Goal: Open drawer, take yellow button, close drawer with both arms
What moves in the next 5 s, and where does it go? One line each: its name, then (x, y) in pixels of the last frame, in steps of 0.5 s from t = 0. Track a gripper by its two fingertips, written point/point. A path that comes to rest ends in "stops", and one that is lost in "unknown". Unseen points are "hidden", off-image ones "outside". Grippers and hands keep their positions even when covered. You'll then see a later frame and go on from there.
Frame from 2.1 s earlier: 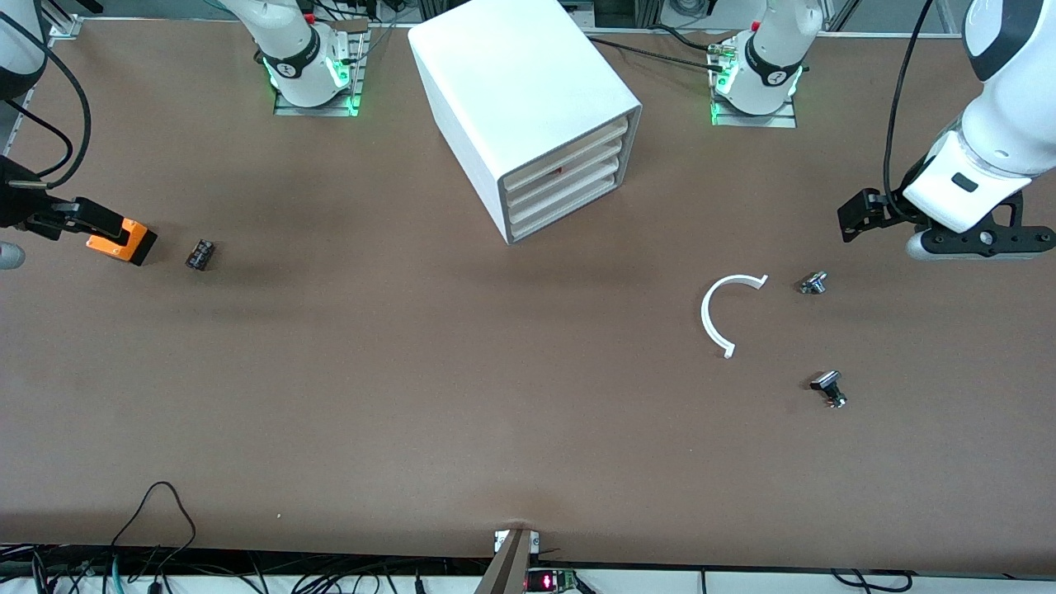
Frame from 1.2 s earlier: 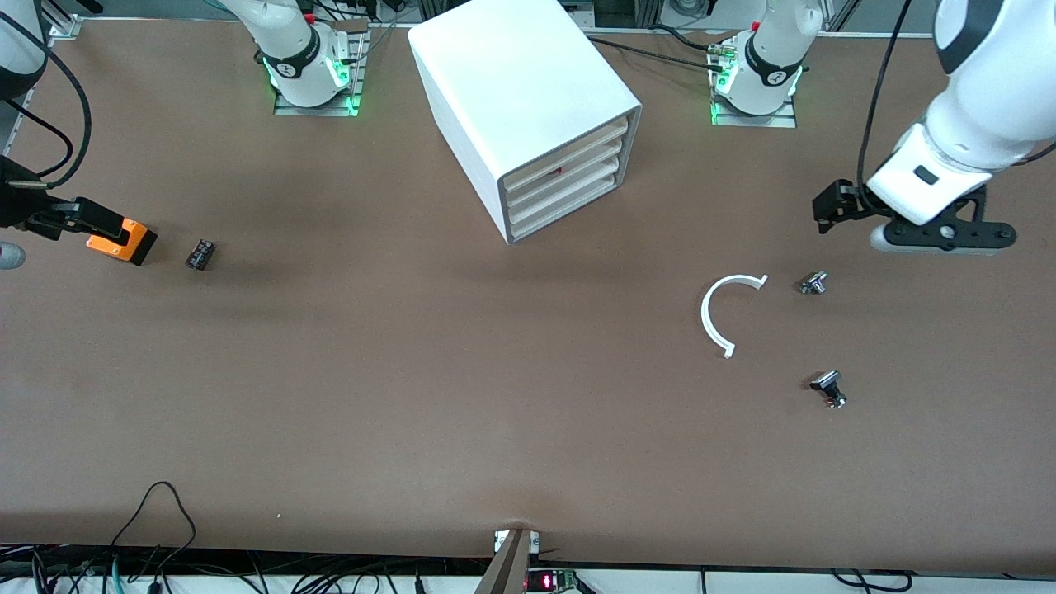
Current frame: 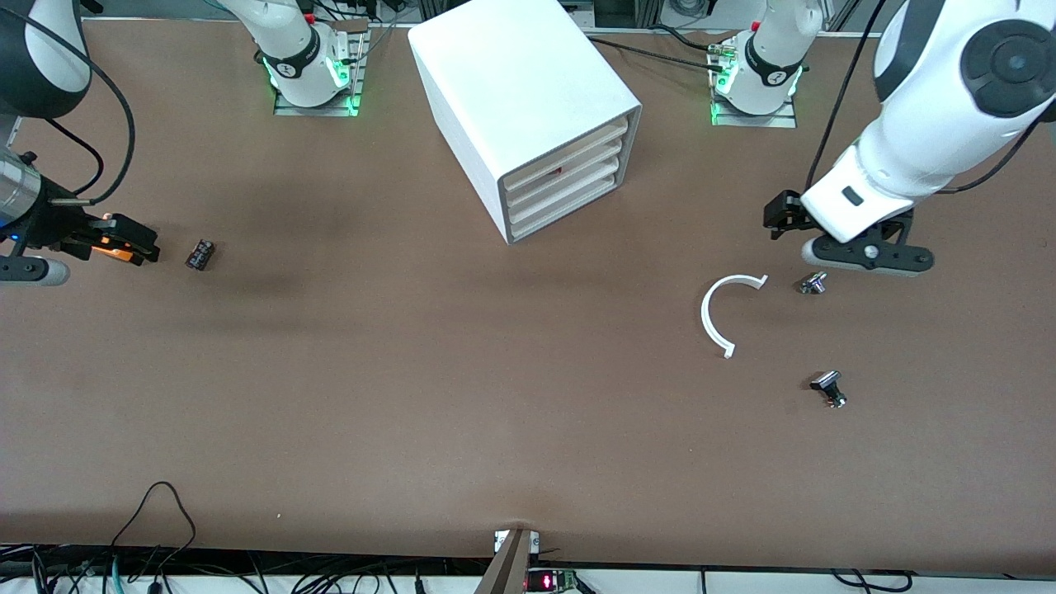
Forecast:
white drawer: (536, 109) (536, 109) (536, 109) (536, 109) (536, 109) (536, 109) (552, 135) (576, 175) (592, 198) stops
yellow button with black body: hidden hidden hidden hidden hidden hidden (567, 170) (591, 209) (607, 233) stops
robot's left gripper: (774, 233)/(838, 241) (691, 203)/(739, 214) (629, 180)/(660, 188) (601, 156)/(627, 165) (589, 136)/(614, 147) (579, 132)/(592, 137) (605, 180)/(611, 182) (634, 224)/(638, 225) (649, 254)/(668, 259) (738, 260)/(775, 275) (840, 229)/(895, 247)
robot's right gripper: (91, 255)/(154, 257) (96, 258)/(158, 260) (97, 259)/(159, 261) (96, 260)/(158, 262) (98, 261)/(160, 263) (110, 266)/(171, 267) (181, 270)/(243, 261) (223, 271)/(285, 256) (318, 278)/(376, 253) (388, 283)/(430, 240) (498, 268)/(515, 215)

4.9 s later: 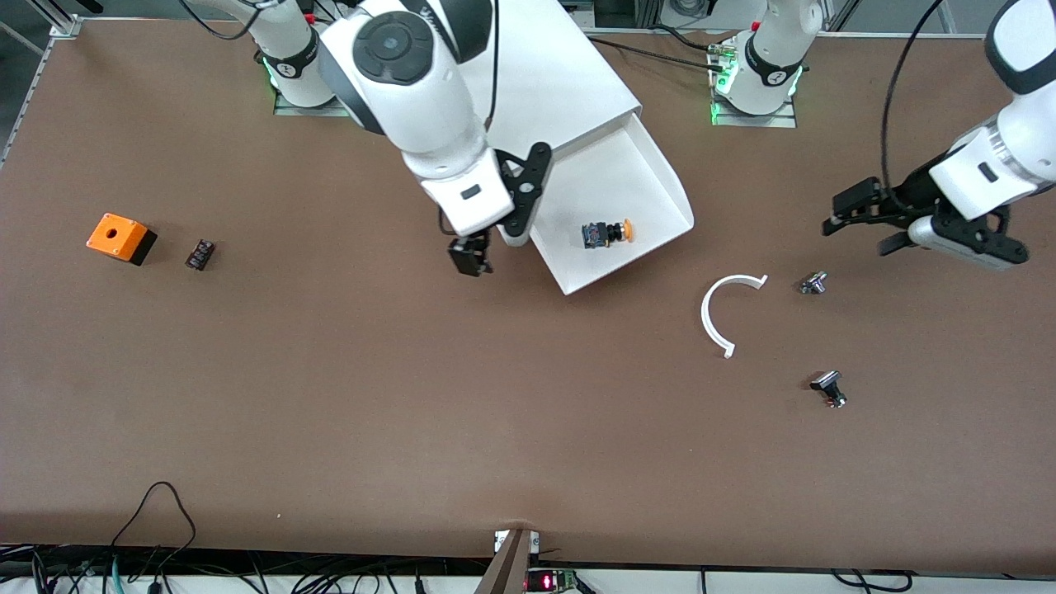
yellow button with black body: (607, 233) (607, 233) (607, 233) (607, 233) (607, 233) (607, 233) (608, 225) (587, 234) (535, 255) (429, 297) (350, 316)
robot's left gripper: (825, 232)/(876, 251) (900, 228)/(968, 240) (905, 229)/(974, 234) (905, 229)/(974, 233) (905, 229)/(974, 233) (905, 229)/(974, 233) (905, 229)/(974, 233) (905, 230)/(974, 234) (891, 230)/(957, 235) (848, 240)/(906, 246) (755, 273)/(805, 270)
robot's right gripper: (486, 270)/(506, 217) (539, 266)/(535, 213) (582, 242)/(571, 194) (591, 248)/(580, 202) (596, 255)/(586, 211) (602, 248)/(596, 224) (602, 240)/(598, 220) (600, 229)/(600, 208) (538, 258)/(545, 237) (421, 305)/(437, 287) (314, 318)/(335, 308)

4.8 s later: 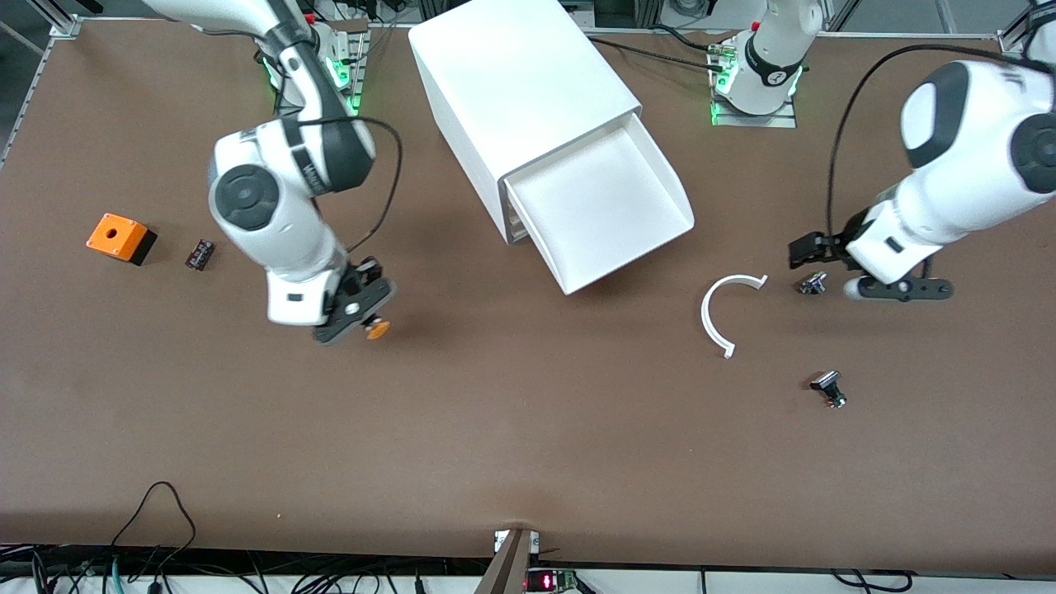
white drawer: (592, 198) (592, 198) (592, 198) (587, 190) (563, 152) (543, 119) (536, 109) stops
yellow button with black body: (368, 322) (326, 309) (285, 296) (251, 286) (245, 287) stops
robot's left gripper: (794, 263)/(846, 265) (711, 280)/(757, 271) (668, 283)/(708, 268) (631, 266)/(669, 250) (596, 233)/(635, 215) (571, 200)/(609, 181) (564, 189)/(603, 170) (563, 187)/(602, 169) (617, 229)/(659, 214) (749, 246)/(799, 242) (828, 231)/(888, 233)
robot's right gripper: (350, 319)/(369, 304) (281, 307)/(302, 301) (258, 279)/(277, 277) (238, 278)/(257, 275) (235, 281)/(254, 278) (218, 284)/(253, 277) (192, 294)/(237, 284) (174, 293)/(225, 285) (162, 280)/(219, 279) (78, 267)/(141, 273) (56, 256)/(119, 265)

